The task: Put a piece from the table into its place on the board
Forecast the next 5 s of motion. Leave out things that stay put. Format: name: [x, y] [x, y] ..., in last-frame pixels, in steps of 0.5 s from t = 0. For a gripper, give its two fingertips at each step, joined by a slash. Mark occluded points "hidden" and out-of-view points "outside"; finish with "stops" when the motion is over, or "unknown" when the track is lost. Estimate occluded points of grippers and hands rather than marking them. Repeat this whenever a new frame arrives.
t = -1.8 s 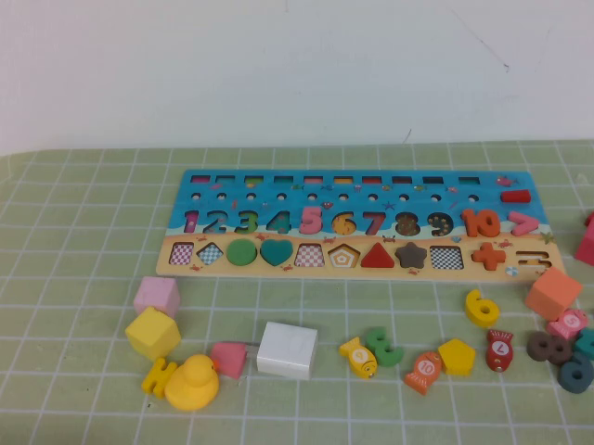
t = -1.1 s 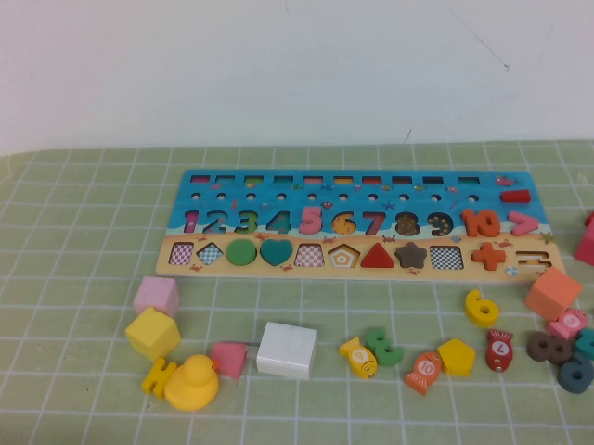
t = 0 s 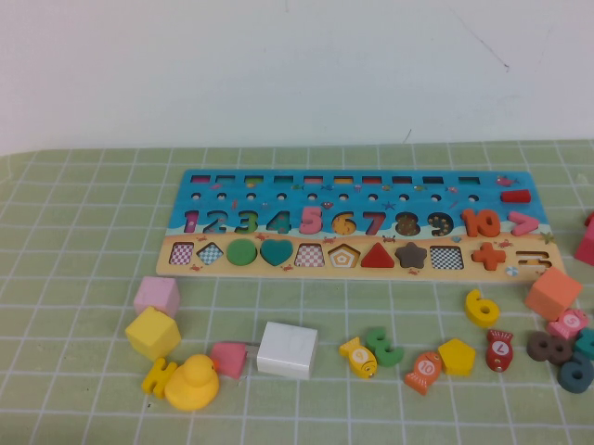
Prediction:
yellow number 6 piece: [482, 309] [482, 309] [482, 309] [482, 309] [482, 309] [482, 309] [482, 309] [482, 310] [483, 311] [445, 259] [342, 214]
robot's right gripper: outside outside outside outside outside outside [533, 215]/[533, 215] [457, 311]/[488, 284] [466, 317]/[488, 298] [434, 267]/[452, 255] [327, 207]/[346, 201]

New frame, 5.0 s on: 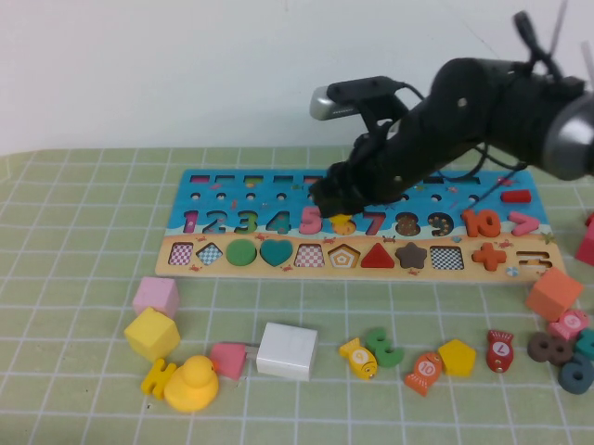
robot's right gripper: [327, 207]/[346, 201] [331, 215]/[352, 213] [331, 215]/[352, 214] [329, 214]/[354, 214] [335, 196]/[355, 194] [348, 218]/[349, 217] [333, 189]/[333, 189] [324, 214]/[324, 214] [333, 194]/[333, 194] [353, 215]/[353, 215] [350, 194]/[350, 194]

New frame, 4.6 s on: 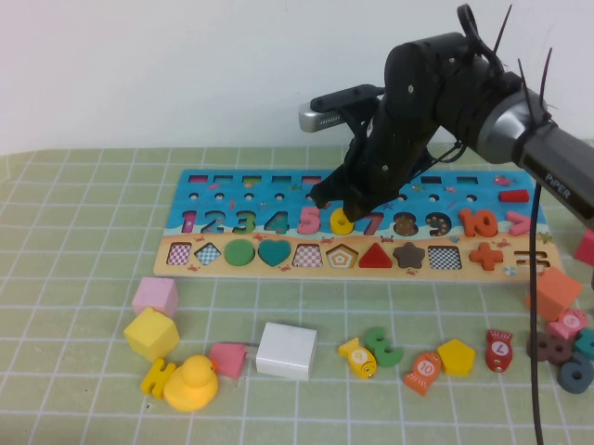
robot's right gripper: [351, 216]/[351, 216] [348, 190]/[348, 190] [349, 215]/[349, 215] [410, 91]/[410, 91] outside outside outside outside outside outside outside

